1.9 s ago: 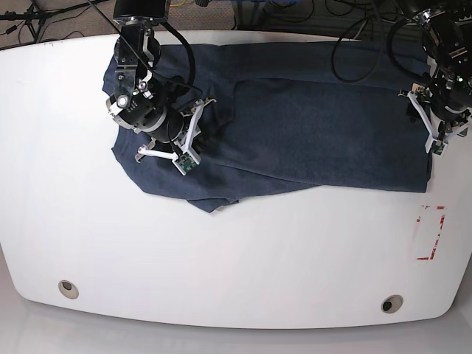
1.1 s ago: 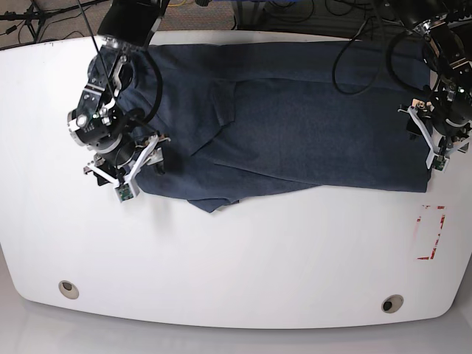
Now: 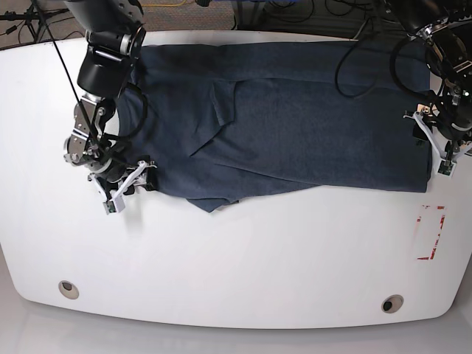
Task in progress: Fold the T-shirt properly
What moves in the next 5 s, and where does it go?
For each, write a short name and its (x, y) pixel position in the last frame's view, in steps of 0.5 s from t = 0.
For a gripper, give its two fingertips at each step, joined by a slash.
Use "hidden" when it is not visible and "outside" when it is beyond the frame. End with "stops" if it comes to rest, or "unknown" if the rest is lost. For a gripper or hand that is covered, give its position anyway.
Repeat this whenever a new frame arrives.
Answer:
dark blue T-shirt: (270, 118) (270, 118) (271, 118) (271, 118) (271, 118) (271, 118) (271, 118) (270, 133) (268, 134) (266, 125) (265, 114)
robot's left gripper: (443, 158)/(421, 151) (444, 160)/(421, 153) (460, 178)/(436, 181) (458, 174)/(432, 186) (446, 179)/(423, 194) (416, 187)/(403, 191) (412, 186)/(410, 187) (417, 219)/(416, 219) (420, 213)/(419, 213) (429, 193)/(428, 193) (435, 168)/(434, 168)
robot's right gripper: (153, 189)/(134, 191) (154, 177)/(141, 179) (150, 177)/(145, 177) (150, 177)/(145, 177) (150, 177)/(145, 177) (151, 177)/(146, 178) (149, 180)/(148, 181) (136, 195)/(135, 195) (124, 194)/(123, 194) (122, 176)/(121, 177) (125, 146)/(123, 147)

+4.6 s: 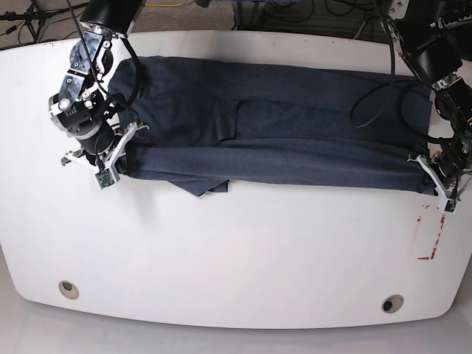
dark blue T-shirt: (265, 123) (266, 113) (267, 110) (268, 109) (268, 109) (269, 109) (269, 109) (272, 114) (276, 120) (278, 120) (278, 109)
robot's left gripper: (429, 189)/(428, 189) (435, 163)/(433, 163) (434, 153)/(432, 153) (433, 154)/(432, 154) (434, 154)/(432, 154) (434, 155)/(433, 154) (434, 155)/(432, 155) (434, 162)/(433, 162) (442, 183)/(440, 183) (444, 187)/(443, 186) (441, 166)/(440, 166)
robot's right gripper: (123, 171)/(121, 171) (125, 141)/(124, 142) (140, 135)/(111, 146) (173, 173)/(141, 182) (194, 173)/(166, 182) (205, 164)/(177, 175) (197, 163)/(194, 164) (189, 181)/(188, 182) (169, 197)/(168, 198) (165, 183)/(164, 184) (162, 163)/(161, 163)

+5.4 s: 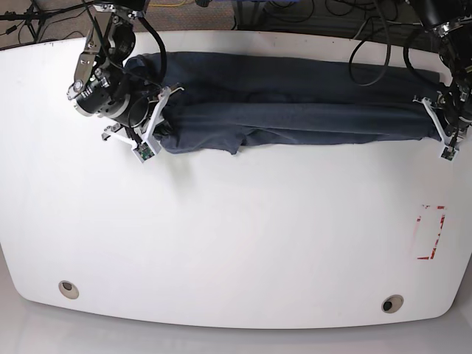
dark blue T-shirt: (277, 100) (276, 96) (275, 91) (274, 88) (275, 88) (276, 88) (276, 88) (277, 94) (275, 117) (272, 131) (271, 133)
robot's left gripper: (438, 137)/(437, 137) (434, 121)/(433, 120) (429, 115)/(425, 113) (432, 104)/(427, 102) (446, 126)/(433, 119) (463, 162)/(441, 152) (447, 132)/(430, 126) (429, 110)/(423, 107) (421, 136)/(415, 134) (416, 154)/(407, 151) (455, 180)/(432, 178)
robot's right gripper: (170, 134)/(169, 135) (170, 117)/(169, 117) (165, 103)/(164, 103) (163, 101)/(162, 102) (174, 98)/(151, 113) (190, 119)/(167, 135) (193, 116)/(187, 119) (180, 104)/(175, 107) (180, 137)/(175, 140) (172, 149)/(167, 152) (174, 151)/(170, 154)

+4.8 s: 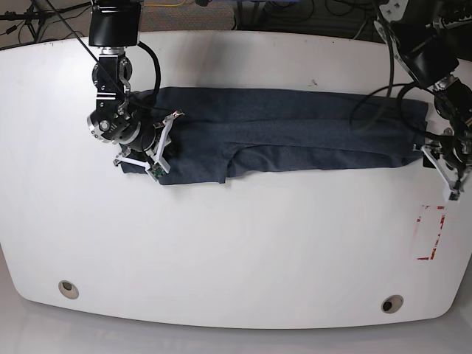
dark blue T-shirt: (271, 133) (271, 134) (271, 135) (272, 135) (273, 135) (273, 135) (271, 135) (271, 133) (266, 134) (259, 136) (252, 138)
robot's left gripper: (443, 173)/(425, 170) (439, 177)/(417, 176) (428, 141)/(410, 142) (426, 141)/(408, 142) (439, 136)/(421, 137) (440, 136)/(421, 136) (414, 144)/(396, 143) (410, 136)/(407, 136) (417, 155)/(413, 153) (360, 155)/(356, 152) (326, 165)/(322, 162)
robot's right gripper: (173, 150)/(168, 153) (177, 151)/(173, 154) (178, 151)/(173, 154) (178, 151)/(173, 154) (179, 152)/(174, 155) (179, 152)/(175, 155) (180, 152)/(175, 155) (180, 151)/(175, 154) (185, 151)/(180, 154) stops

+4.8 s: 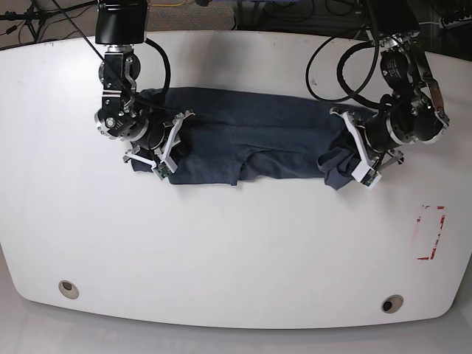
dark blue T-shirt: (254, 138) (249, 138) (244, 137) (238, 136) (242, 139) (244, 138) (244, 137) stops
robot's left gripper: (337, 162)/(333, 159) (311, 163)/(306, 160) (300, 163)/(295, 160) (281, 171)/(261, 156) (303, 193)/(283, 177) (300, 198)/(280, 180) (286, 199)/(266, 181) (313, 198)/(293, 183) (298, 184)/(282, 179) (275, 186)/(264, 179) (275, 168)/(261, 155)

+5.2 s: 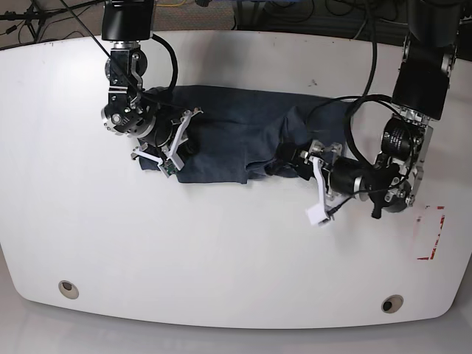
robot's left gripper: (291, 170)/(275, 161) (294, 168)/(277, 152) (307, 185)/(291, 167) (365, 188)/(347, 176) (377, 177)/(357, 164) (403, 168)/(383, 157) outside/(452, 160) outside/(459, 154) outside/(458, 155) outside/(452, 154) (452, 161)/(430, 154)
robot's right gripper: (194, 149)/(189, 152) (194, 150)/(189, 152) (193, 149)/(188, 152) (193, 149)/(188, 152) (194, 156)/(189, 159) (257, 161)/(235, 187) (324, 142)/(309, 171) (301, 124)/(289, 154) (284, 131)/(281, 136) (280, 128)/(279, 130) (260, 111)/(258, 115)

